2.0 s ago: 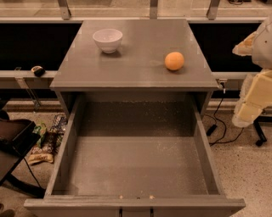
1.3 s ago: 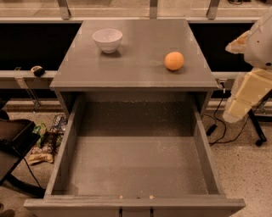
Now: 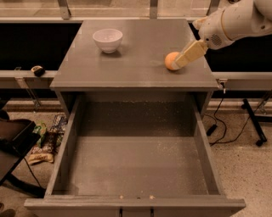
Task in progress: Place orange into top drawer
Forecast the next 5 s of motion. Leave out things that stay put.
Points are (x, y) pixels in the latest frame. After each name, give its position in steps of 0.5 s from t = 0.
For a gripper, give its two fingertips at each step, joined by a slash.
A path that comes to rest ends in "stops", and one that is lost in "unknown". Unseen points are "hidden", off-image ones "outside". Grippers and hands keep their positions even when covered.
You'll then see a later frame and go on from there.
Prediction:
orange: (174, 61) (174, 61) (174, 61) (174, 61) (173, 61) (171, 61) (170, 61) (169, 59) (170, 73) (173, 98) (181, 131)
robot gripper with yellow fingers: (174, 67)/(193, 24) (172, 62)/(193, 27) (168, 63)/(188, 34) (163, 68)/(183, 41) (159, 70)/(175, 48) (157, 70)/(170, 54) (158, 68)/(168, 55) (157, 69)/(167, 53) (158, 85)/(167, 66) (162, 111)/(170, 90) (170, 142)/(177, 122)

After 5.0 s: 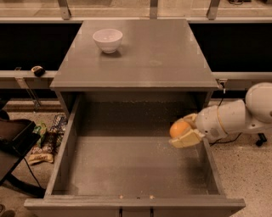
orange: (181, 131) (178, 132) (162, 140) (145, 150) (138, 155) (133, 158) (133, 158) (132, 156) (133, 152) stops
grey drawer with black handle: (136, 153) (136, 153) (136, 153) (136, 153) (136, 153) (136, 153) (136, 153) (136, 148) (136, 144) stops
robot gripper with yellow fingers: (170, 142)/(177, 122) (168, 143)/(174, 123) (153, 151)/(159, 132) (136, 161)/(142, 142) (129, 165)/(135, 146) (123, 169)/(130, 149) (122, 170)/(129, 149) (121, 178)/(130, 144) (122, 181)/(135, 139) (136, 164)/(143, 124) (155, 143)/(157, 102)

